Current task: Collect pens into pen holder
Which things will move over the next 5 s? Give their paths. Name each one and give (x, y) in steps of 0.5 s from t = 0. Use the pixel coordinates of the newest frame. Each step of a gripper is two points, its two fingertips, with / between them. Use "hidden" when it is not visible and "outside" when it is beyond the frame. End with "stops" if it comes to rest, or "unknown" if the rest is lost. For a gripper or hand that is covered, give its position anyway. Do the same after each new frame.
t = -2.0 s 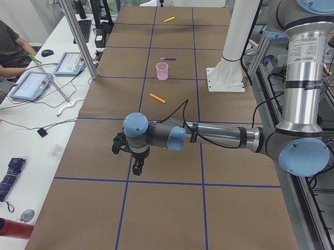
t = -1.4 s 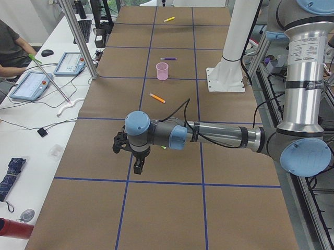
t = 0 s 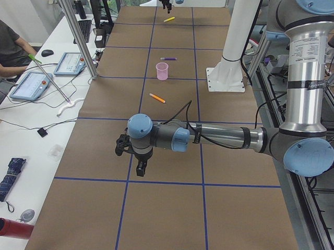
yellow pen: (169, 19) (169, 19) (169, 19) (169, 19) (169, 19) (169, 19) (169, 19) (168, 20) (165, 20) (161, 23) (159, 31)
robot's right gripper: (169, 14)/(165, 9) (167, 19)/(163, 16) (169, 19)/(165, 16) (170, 20)/(166, 17) (171, 21)/(167, 19) (170, 22)/(167, 20) (170, 22)/(167, 20) (168, 22)/(167, 21) (164, 22)/(163, 21) (157, 20)/(157, 20) (155, 29)/(155, 29)

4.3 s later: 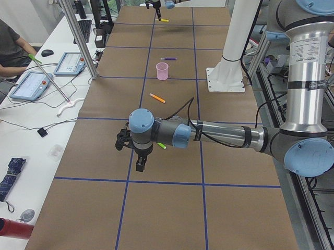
yellow pen: (162, 20) (159, 29) (157, 37) (154, 45) (156, 49) (157, 54) (159, 60) (161, 67) stops
robot's left gripper: (142, 168)/(147, 151) (142, 168)/(147, 150) (142, 168)/(147, 150) (142, 169)/(147, 152) (142, 170)/(147, 152) (142, 169)/(147, 152) (142, 168)/(148, 151) (140, 156)/(147, 141) (140, 142)/(148, 130) (152, 139)/(160, 130) (155, 141)/(165, 133)
robot's right gripper: (158, 21)/(158, 20) (156, 25)/(156, 25) (153, 38)/(153, 38) (151, 45)/(151, 45) (152, 49)/(153, 49) (155, 54)/(156, 53) (157, 56)/(158, 55) (156, 53)/(158, 50) (150, 38)/(154, 36) (154, 27)/(156, 25) (157, 26)/(159, 23)

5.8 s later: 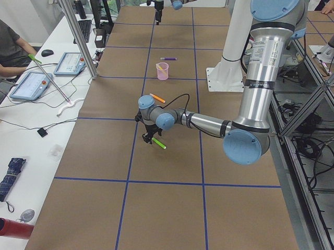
green pen: (157, 142) (157, 142) (156, 138) (152, 129) (150, 110) (150, 81) (151, 60) (156, 59) (160, 60) (162, 66) (163, 69)
robot's left gripper: (151, 143)/(160, 136) (152, 145)/(159, 138) (154, 145)/(158, 140) (153, 139)/(154, 137) (144, 108)/(146, 107) (145, 74)/(147, 73) (150, 57)/(152, 56) (155, 57)/(157, 56) (159, 57)/(160, 56) (159, 57)/(161, 56) (156, 57)/(163, 54)

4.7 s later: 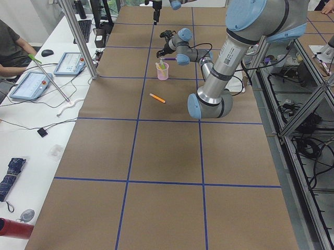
robot's left gripper: (157, 57)/(162, 55) (152, 59)/(161, 55) (148, 82)/(156, 77) (146, 100)/(153, 92) (149, 105)/(154, 95) stops
robot's right gripper: (156, 26)/(158, 23) (155, 31)/(157, 28) (162, 44)/(163, 41) (169, 54)/(170, 49) (169, 59)/(170, 54) (168, 60)/(168, 56) stops

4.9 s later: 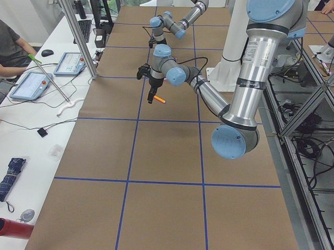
purple pen: (169, 59) hidden hidden (158, 46) (158, 50) hidden hidden hidden hidden hidden hidden
robot's left gripper: (150, 103)/(155, 93) (150, 102)/(155, 92) (149, 101)/(154, 92) (149, 102)/(154, 92) (149, 102)/(154, 92) (149, 102)/(154, 92) (149, 103)/(154, 93) (147, 102)/(152, 92) (148, 97)/(152, 87) (152, 94)/(158, 87) (153, 95)/(159, 89)
robot's right gripper: (168, 61)/(168, 58) (167, 60)/(167, 59) (163, 53)/(163, 52) (157, 48)/(158, 48) (157, 52)/(158, 51) (158, 56)/(159, 56) (159, 59)/(160, 57) (158, 57)/(162, 52) (155, 43)/(157, 38) (156, 32)/(157, 28) (157, 29)/(157, 24)

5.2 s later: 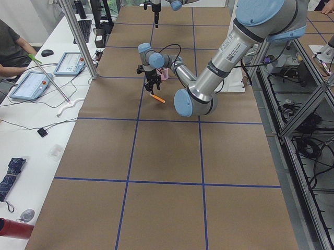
orange pen: (158, 98) (158, 98) (158, 98) (157, 98) (157, 95) (154, 83) (154, 73) (155, 63) (157, 58) (160, 63) (162, 67)
robot's left gripper: (153, 95)/(159, 91) (153, 98)/(159, 94) (155, 99)/(160, 95) (155, 99)/(160, 96) (156, 99)/(158, 98) (153, 89)/(155, 88) (151, 66)/(152, 65) (150, 57)/(152, 56) (158, 59)/(159, 58) (161, 60)/(162, 59) (160, 61)/(163, 58)

